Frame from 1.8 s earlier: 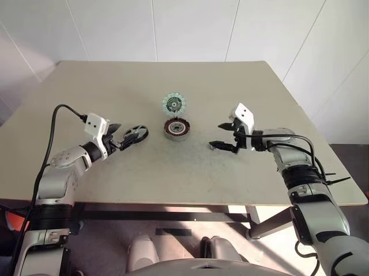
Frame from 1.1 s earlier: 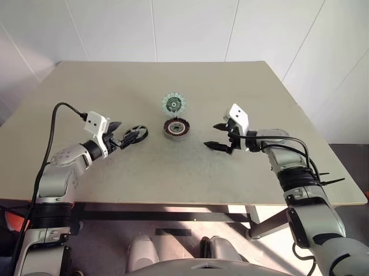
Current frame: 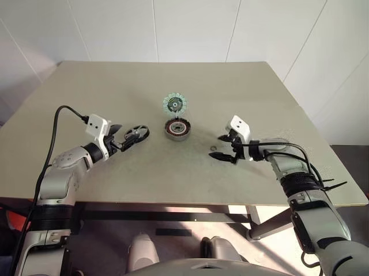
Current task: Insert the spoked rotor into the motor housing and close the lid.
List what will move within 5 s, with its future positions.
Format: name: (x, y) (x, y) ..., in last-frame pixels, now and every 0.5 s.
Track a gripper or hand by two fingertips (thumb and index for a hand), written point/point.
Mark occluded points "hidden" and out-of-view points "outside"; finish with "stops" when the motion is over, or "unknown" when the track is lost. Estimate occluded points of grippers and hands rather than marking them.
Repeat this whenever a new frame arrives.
round lid with circuit board: (174, 104) (174, 104) (174, 104) (174, 104) (174, 104) (174, 104) (174, 104) (174, 104) (175, 104) (193, 103) (188, 103)
small metal ring: (213, 148) (214, 147) (214, 144) (222, 135) (224, 133) (224, 133) hidden hidden hidden hidden hidden
left gripper: (122, 125)/(140, 135) (122, 126)/(139, 135) (122, 126)/(139, 135) (121, 125)/(139, 135) (121, 125)/(139, 135) (123, 125)/(141, 135) (131, 131)/(146, 139) (131, 131)/(146, 139) (130, 131)/(145, 139) (129, 131)/(145, 139) (128, 132)/(144, 140)
right gripper: (217, 138)/(208, 154) (216, 142)/(212, 149) (214, 141)/(212, 145) (221, 133)/(219, 136) (229, 126)/(220, 135) (189, 124)/(186, 139) (179, 132)/(180, 147) (179, 131)/(180, 142) (179, 130)/(180, 138) (181, 130)/(182, 137) (185, 131)/(186, 139)
human hand: outside outside outside (363, 226)/(359, 216) outside outside outside outside (329, 91)/(319, 92) (288, 75)/(278, 74) (259, 71)/(249, 66)

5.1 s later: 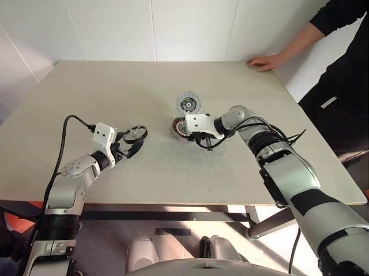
motor housing with copper coils: (185, 129) (187, 137) (186, 143) stops
round lid with circuit board: (189, 103) (191, 111) (187, 115) stops
small metal ring: hidden hidden hidden (224, 133) (224, 133) (222, 132) (219, 126) (211, 129) (200, 135) (190, 142) (191, 141)
right gripper: (186, 132)/(188, 140) (190, 137)/(191, 147) (189, 144)/(190, 159) (200, 107)/(196, 119) (222, 124)/(215, 132) (224, 130)/(220, 135) (219, 125)/(216, 128) (210, 126)/(207, 131) (200, 131)/(197, 138) (190, 135)/(187, 146) (193, 127)/(185, 143)

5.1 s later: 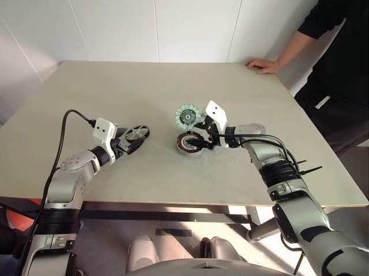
spoked rotor: (136, 134) (136, 134) (136, 134) (136, 134) (136, 134) (136, 134) (136, 134) (136, 134) (138, 133) (140, 132) (143, 131)
left gripper: (128, 128)/(145, 138) (127, 129)/(144, 139) (125, 129)/(142, 139) (123, 129)/(140, 139) (122, 130)/(138, 140) (118, 130)/(135, 140) (118, 131)/(135, 140) (113, 137)/(130, 138) (119, 140)/(133, 138) (128, 138)/(136, 135) (137, 135)/(140, 132)
right gripper: (193, 125)/(186, 141) (190, 132)/(189, 134) (189, 134)/(189, 136) (189, 136)/(188, 139) (188, 139)/(187, 141) (186, 133)/(186, 135) (187, 140)/(186, 142) (186, 125)/(186, 128) (186, 122)/(186, 124) stops

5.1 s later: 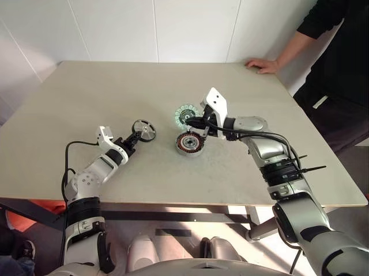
spoked rotor: (144, 131) (146, 118) (189, 127) (195, 139) (194, 139) (197, 145) (199, 147) (198, 147) (195, 145) (190, 144) (189, 145)
round lid with circuit board: (187, 117) (187, 117) (187, 117) (187, 117) (187, 117) (199, 120) (203, 122) stops
left gripper: (138, 135)/(141, 132) (139, 122)/(141, 120) (181, 129)/(183, 126) (188, 140)/(190, 136) (187, 137)/(189, 134) (173, 138)/(175, 135) (163, 137)/(165, 135) (155, 138)/(157, 135) (149, 138)/(151, 136) (148, 141)/(150, 139) (148, 142)/(150, 140)
right gripper: (186, 120)/(185, 122) (214, 109)/(213, 112) (224, 112)/(224, 114) (226, 114)/(225, 116) (224, 113)/(224, 115) (216, 114)/(215, 116) (207, 125)/(206, 127) (198, 138)/(198, 140) (186, 136)/(186, 138) (180, 135)/(179, 138) (179, 136)/(178, 138)

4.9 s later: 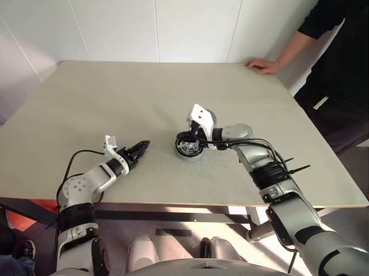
spoked rotor: (189, 145) (188, 145) (188, 145) (189, 145) (187, 145) (187, 145) (187, 145) (186, 145) (185, 145) (183, 143) (184, 135)
motor housing with copper coils: (189, 147) (188, 148) (188, 148) (189, 148) (187, 148) (187, 148) (187, 148) (186, 148) (185, 148) (183, 145) (184, 138)
left gripper: (149, 143)/(150, 141) (146, 140)/(148, 139) (146, 140)/(147, 138) (146, 140)/(147, 138) (147, 141)/(148, 139) (147, 141)/(149, 139) (150, 142)/(151, 139) (153, 142)/(154, 140) (154, 142)/(155, 140) (154, 145)/(155, 143) (154, 148)/(155, 146)
right gripper: (177, 135)/(176, 137) (186, 143)/(186, 145) (185, 142)/(185, 144) (188, 139)/(187, 141) (186, 140)/(185, 142) (184, 141)/(183, 144) (188, 144)/(188, 150) (191, 147)/(192, 157) (190, 149)/(191, 160) (185, 148)/(186, 158) (183, 141)/(181, 148)

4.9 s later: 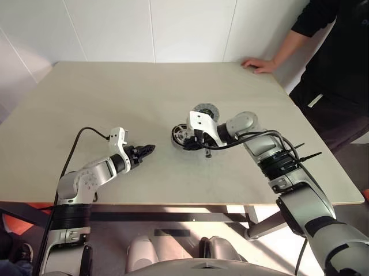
spoked rotor: (184, 135) (183, 137) (181, 138) stops
motor housing with copper coils: (184, 137) (183, 139) (181, 141) stops
round lid with circuit board: (206, 114) (207, 123) (208, 131) (210, 137) (207, 137) (205, 133) (191, 131) (181, 132) stops
right gripper: (184, 142)/(183, 149) (175, 137)/(174, 142) (165, 133)/(164, 136) (167, 112)/(166, 113) (222, 120)/(222, 122) (216, 129)/(216, 132) (192, 134)/(192, 136) (180, 137)/(179, 139) (179, 126)/(176, 131) (183, 121)/(174, 131) (184, 125)/(173, 138)
human hand: (254, 72)/(243, 67) (257, 72)/(246, 68) stops

